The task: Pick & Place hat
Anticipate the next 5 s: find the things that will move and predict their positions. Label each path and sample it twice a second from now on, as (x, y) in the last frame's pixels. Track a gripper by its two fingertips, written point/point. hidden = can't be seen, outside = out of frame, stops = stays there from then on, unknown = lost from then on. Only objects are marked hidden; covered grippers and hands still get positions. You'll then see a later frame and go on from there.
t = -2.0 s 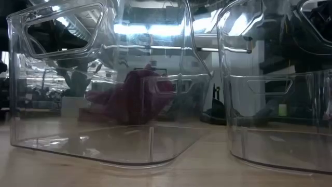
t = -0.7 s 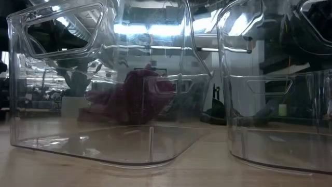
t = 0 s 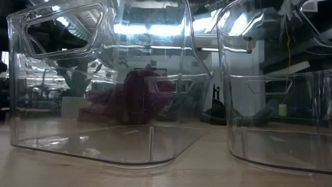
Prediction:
right gripper: (272, 29)/(283, 31) (252, 18)/(263, 20) (206, 31)/(241, 30) (211, 44)/(232, 39) (222, 53)/(240, 41) (219, 62)/(246, 50) (207, 70)/(236, 65) (202, 74)/(219, 76) (193, 82)/(212, 81) (189, 87)/(209, 85) (189, 96)/(206, 94)

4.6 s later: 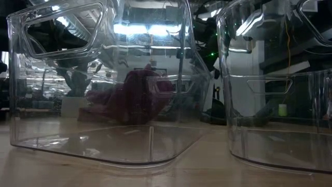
dark green cap: (174, 106) (174, 106) (174, 106) (169, 88) (157, 70) (165, 89) (172, 101) (175, 105) stops
right gripper: (189, 87)/(209, 85) (189, 98)/(205, 96) (189, 96)/(195, 96) (167, 61)/(172, 62) (158, 34)/(163, 35) (163, 62)/(169, 64) (192, 75)/(201, 77) (211, 84)/(223, 84) (199, 71)/(211, 67) (176, 68)/(189, 64) (170, 77)/(185, 75)

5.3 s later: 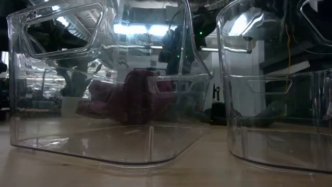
left gripper: (86, 47)/(80, 50) (86, 47)/(80, 50) (86, 47)/(80, 50) (86, 47)/(80, 50) (86, 47)/(80, 50) (86, 47)/(80, 50) (86, 47)/(80, 50) (86, 47)/(80, 50) (87, 47)/(81, 50) (88, 48)/(82, 51) (96, 46)/(88, 50)
right gripper: (169, 83)/(186, 82) (169, 96)/(189, 95) (169, 98)/(187, 98) (169, 99)/(184, 99) (170, 99)/(180, 99) (171, 99)/(176, 99) (158, 87)/(163, 88) (157, 81)/(162, 82) (163, 72)/(173, 73) (169, 63)/(183, 64) (173, 58)/(190, 58)

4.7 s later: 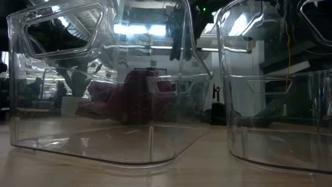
dark green cap: (175, 105) (175, 105) (175, 105) (175, 105) (175, 105) (175, 105) (175, 105) (174, 102) (173, 98) (174, 95) (175, 92)
left gripper: (88, 48)/(82, 51) (101, 46)/(92, 50) (120, 47)/(106, 53) (148, 55)/(123, 62) (152, 74)/(127, 79) (151, 88)/(130, 91) (146, 93)/(136, 94) (146, 88)/(142, 89) (149, 77)/(145, 78) (150, 73)/(146, 74) (151, 69)/(146, 70)
right gripper: (172, 60)/(187, 60) (174, 57)/(192, 56) (177, 55)/(197, 53) (180, 53)/(200, 51) (181, 54)/(203, 52) (182, 54)/(203, 52) (182, 54)/(203, 52) (182, 54)/(203, 52) (182, 54)/(203, 52) (179, 53)/(202, 48) (177, 53)/(200, 44)

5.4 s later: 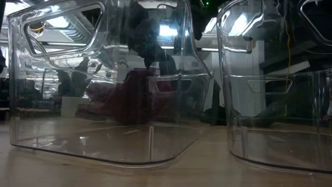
dark green cap: (175, 89) (171, 85) (170, 85) (170, 85) (170, 85) (171, 84) (176, 78) (191, 57) (214, 39) (239, 22) (265, 6)
left gripper: (151, 65)/(147, 68) (148, 58)/(144, 61) (148, 59)/(143, 62) (147, 59)/(143, 62) (147, 60)/(142, 62) (146, 61)/(141, 63) (150, 55)/(139, 60) (156, 36)/(136, 45) (153, 30)/(136, 37) (149, 27)/(137, 32) (145, 25)/(139, 26)
right gripper: (175, 52)/(199, 40) (176, 61)/(200, 52) (174, 62)/(191, 60) (171, 65)/(187, 66) (171, 68)/(182, 68) (172, 65)/(177, 66) (179, 48)/(183, 49) (193, 21)/(197, 22) outside outside outside

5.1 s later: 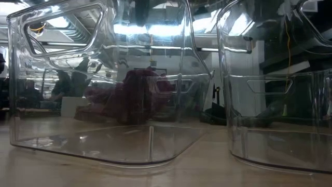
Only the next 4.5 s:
dark green cap: (270, 3) (288, 19) (297, 43) (295, 68) (288, 75) (293, 81) (295, 83) stops
left gripper: (144, 24)/(139, 25) (145, 21)/(140, 22) (145, 20)/(140, 21) (145, 20)/(140, 21) (145, 20)/(140, 21) (145, 20)/(140, 21) (145, 20)/(140, 21) (145, 18)/(141, 20) (146, 17)/(142, 18) (147, 15)/(143, 16)
right gripper: outside outside outside (288, 8)/(294, 8) (280, 13)/(290, 13) (270, 10)/(301, 8) outside outside outside outside

